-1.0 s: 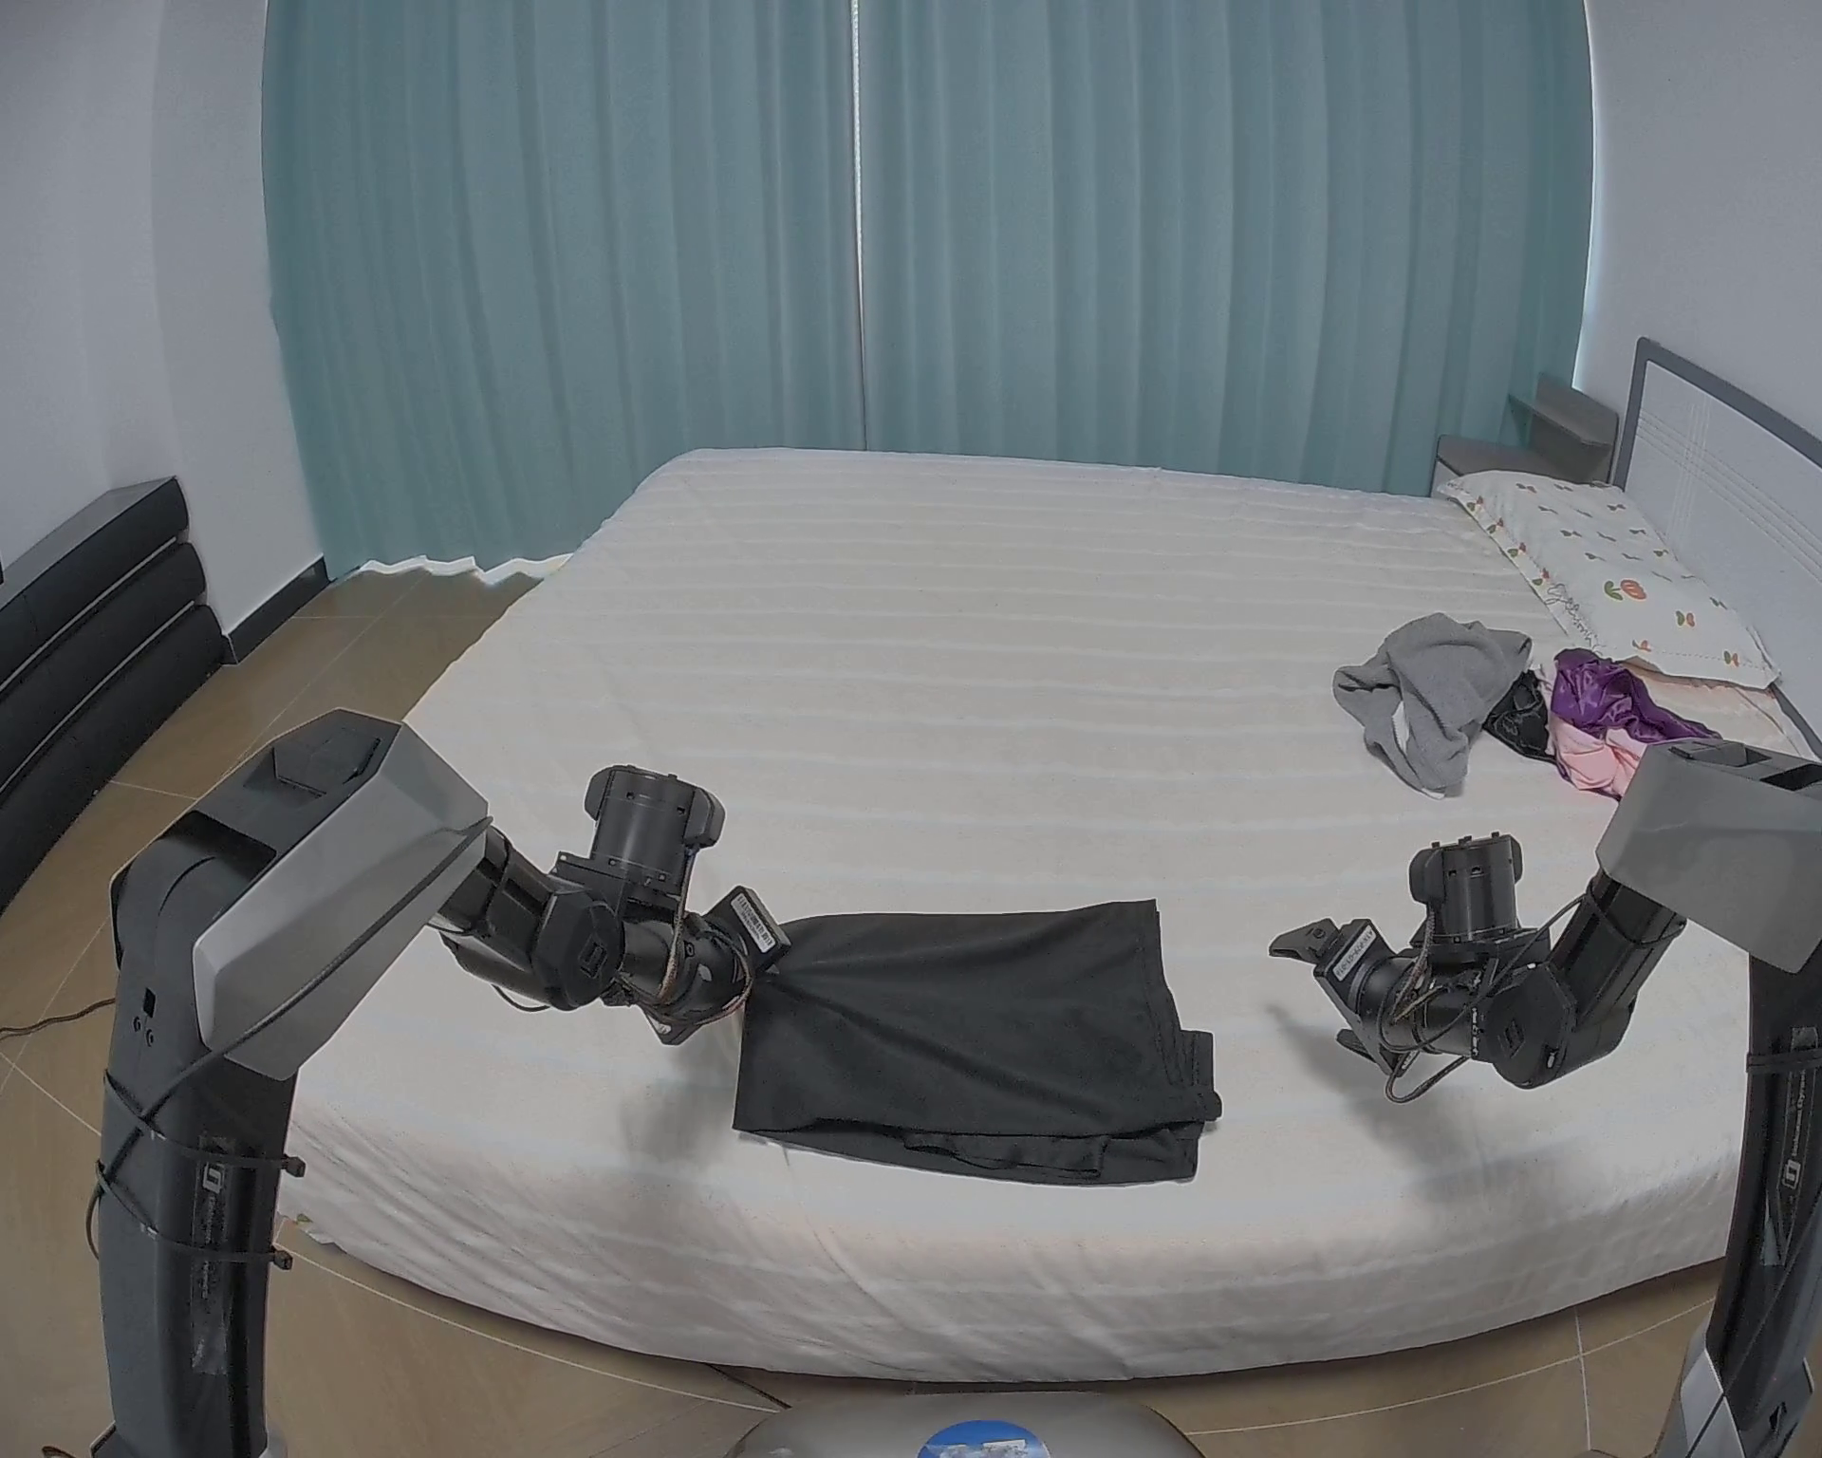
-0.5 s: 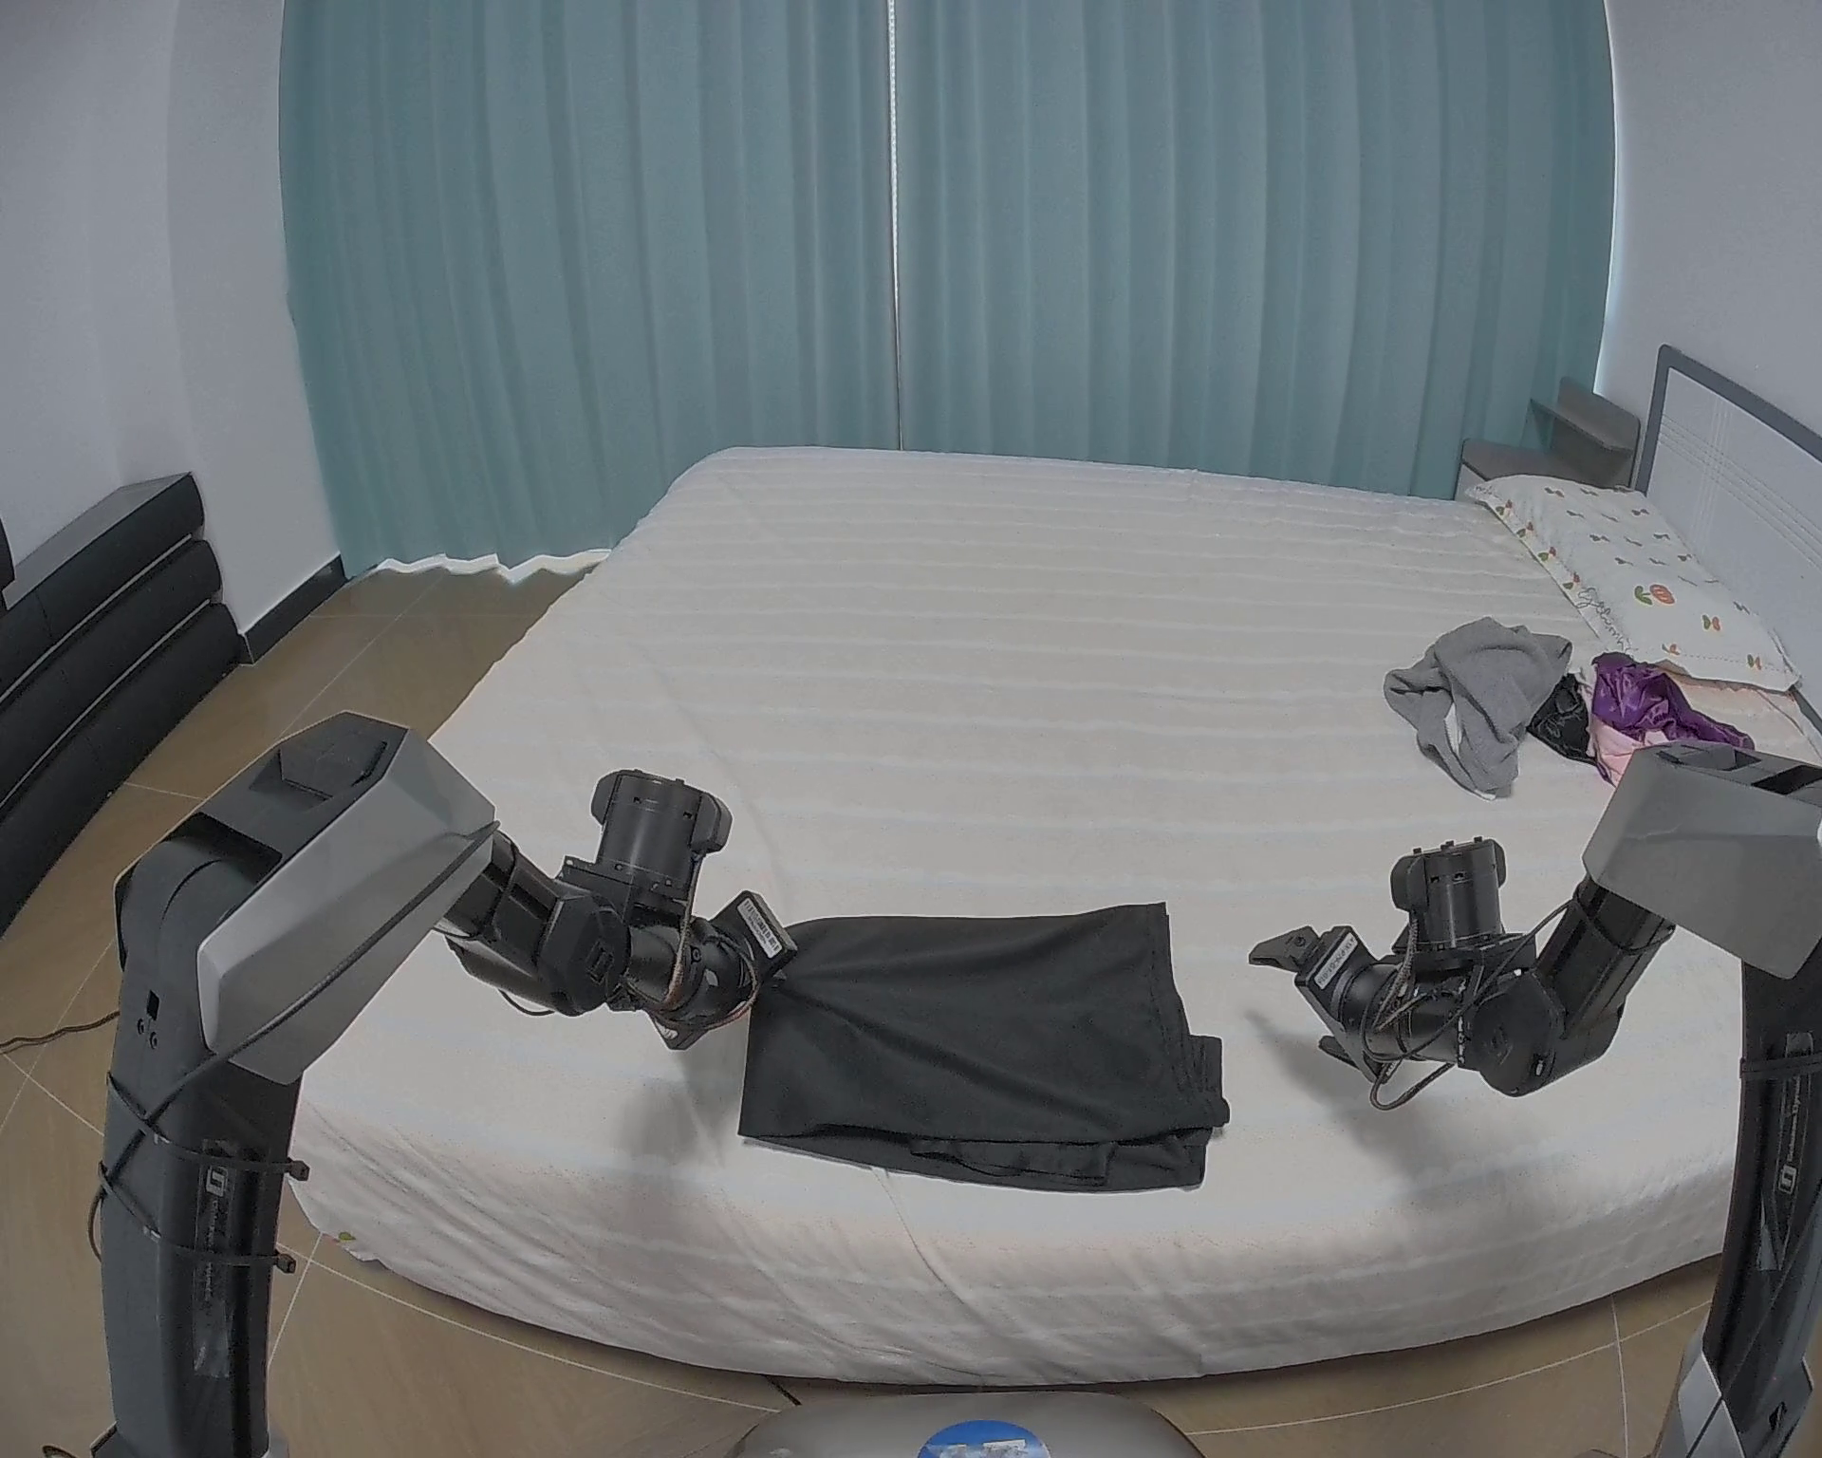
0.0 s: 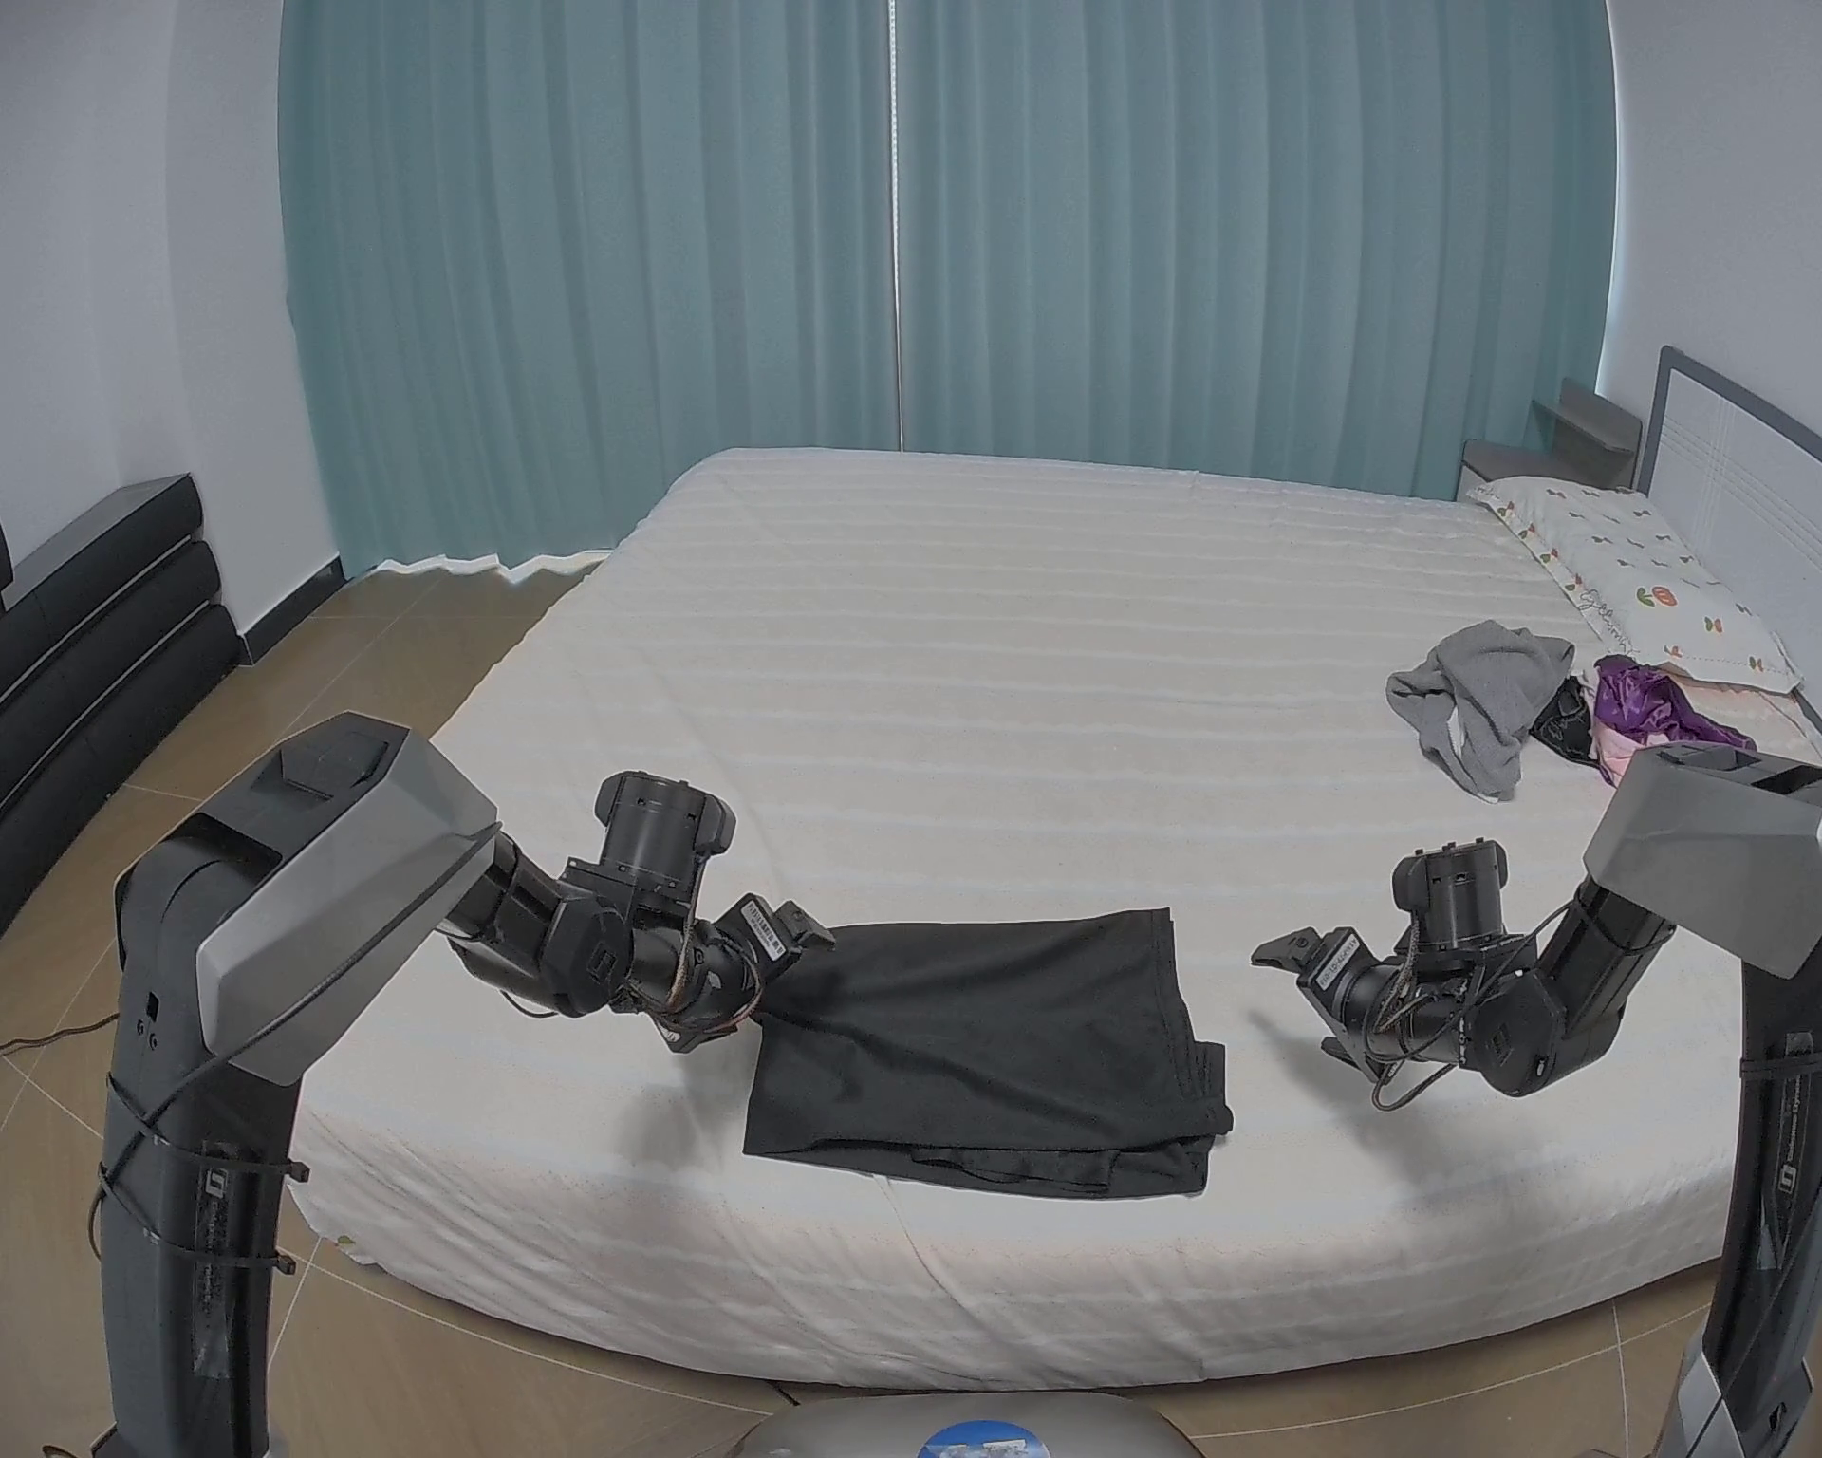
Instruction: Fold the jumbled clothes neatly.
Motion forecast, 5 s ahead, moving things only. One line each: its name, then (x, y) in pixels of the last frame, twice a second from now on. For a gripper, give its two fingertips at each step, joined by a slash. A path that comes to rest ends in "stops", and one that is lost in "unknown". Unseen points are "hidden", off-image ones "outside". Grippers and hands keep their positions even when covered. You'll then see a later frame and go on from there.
robot's left gripper: (731, 1024)/(824, 946) (664, 1001)/(741, 899) (490, 919)/(572, 797) (296, 826)/(382, 687) (49, 883)/(121, 785) outside outside outside/(1, 1119) (50, 1193)/(159, 1236) (59, 1199)/(168, 1243) (89, 1213)/(215, 1284)
robot's right gripper: (1260, 960)/(1326, 1044) (1251, 972)/(1321, 1051) (1283, 912)/(1363, 986) (1491, 796)/(1568, 873) (1703, 938)/(1765, 958) (1782, 1186)/outside outside outside (1741, 1195)/outside (1732, 1204)/(1819, 1149) (1708, 1228)/(1807, 1161)

